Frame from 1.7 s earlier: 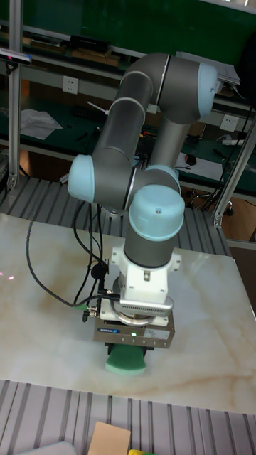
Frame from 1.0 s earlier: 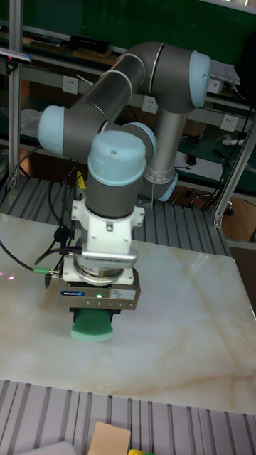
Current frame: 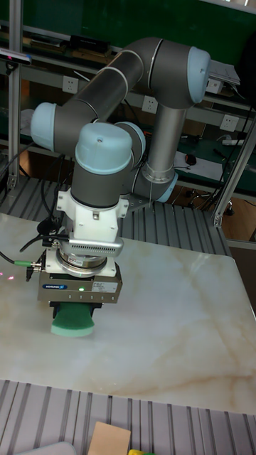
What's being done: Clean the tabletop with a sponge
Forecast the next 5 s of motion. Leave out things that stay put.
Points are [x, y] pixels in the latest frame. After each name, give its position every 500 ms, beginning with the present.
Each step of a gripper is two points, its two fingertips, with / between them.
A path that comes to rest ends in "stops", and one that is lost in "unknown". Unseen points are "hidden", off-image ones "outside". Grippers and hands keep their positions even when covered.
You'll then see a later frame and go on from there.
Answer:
green sponge: [73, 317] [76, 319] [78, 320] [81, 322] [82, 322] [84, 322] [86, 321] [88, 318] [90, 314] [91, 315] [92, 316]
black two-finger gripper: [56, 317]/[90, 317] [58, 320]/[93, 319] [60, 322]/[95, 321] [62, 324]/[98, 322] [64, 325]/[99, 322] [66, 325]/[101, 322] [68, 324]/[103, 321] [69, 320]/[104, 317] [71, 316]/[106, 313] [72, 317]/[107, 314] [73, 318]/[108, 315]

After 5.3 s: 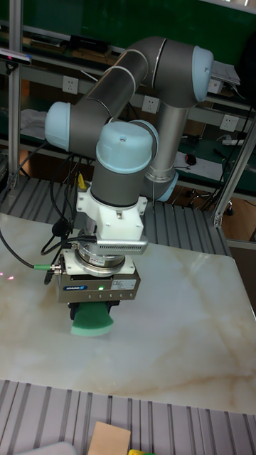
green sponge: [92, 317] [92, 318] [92, 318] [91, 318] [91, 318] [91, 319] [91, 319] [90, 319] [89, 320] [87, 320] [85, 320]
black two-finger gripper: [73, 318]/[108, 316] [74, 319]/[109, 318] [74, 319]/[108, 318] [73, 319]/[108, 319] [73, 320]/[108, 319] [73, 320]/[108, 319] [73, 320]/[108, 319] [72, 320]/[106, 319] [70, 321]/[105, 319] [69, 322]/[104, 319] [67, 322]/[102, 319]

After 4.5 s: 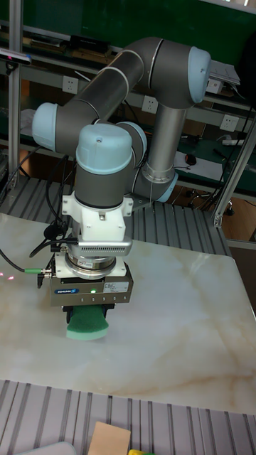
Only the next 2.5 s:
green sponge: [87, 320] [85, 320] [83, 319] [80, 320] [78, 321] [76, 320]
black two-finger gripper: [69, 322]/[104, 319] [67, 322]/[102, 319] [65, 321]/[99, 318] [62, 322]/[97, 319] [60, 322]/[94, 319] [58, 321]/[93, 319]

